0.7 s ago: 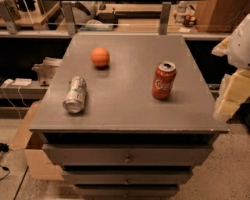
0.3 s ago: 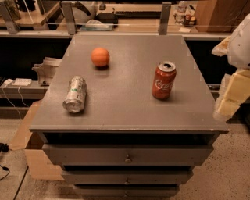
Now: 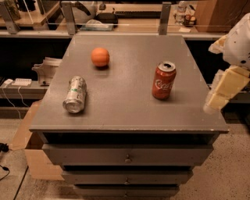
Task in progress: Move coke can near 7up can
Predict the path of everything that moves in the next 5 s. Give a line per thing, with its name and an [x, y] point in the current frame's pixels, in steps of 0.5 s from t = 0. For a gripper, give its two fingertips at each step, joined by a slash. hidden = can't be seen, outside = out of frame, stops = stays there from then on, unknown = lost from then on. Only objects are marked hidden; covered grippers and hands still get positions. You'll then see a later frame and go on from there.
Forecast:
red coke can: [164, 80] [164, 80] [164, 80] [164, 80] [164, 80] [164, 80] [162, 81] [160, 79] [160, 72] [159, 66] [139, 68]
robot gripper: [208, 110]/[210, 49] [184, 94]/[193, 44] [171, 90]/[186, 45] [164, 91]/[183, 50] [157, 93]/[180, 55] [152, 90]/[172, 57] [151, 84]/[164, 62] [151, 77]/[158, 62] [151, 70]/[158, 54] [149, 65]/[157, 48] [130, 68]/[135, 49]

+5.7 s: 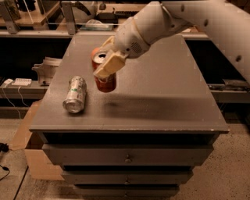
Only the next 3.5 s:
red coke can: [104, 73] [99, 77] [94, 82] [91, 86] stops
robot gripper: [96, 74]/[98, 52] [91, 79]/[92, 58] [86, 84]/[85, 64] [83, 88]/[82, 69] [84, 89]/[83, 70] [88, 95]/[83, 67] [100, 95]/[92, 58] [110, 93]/[100, 50]

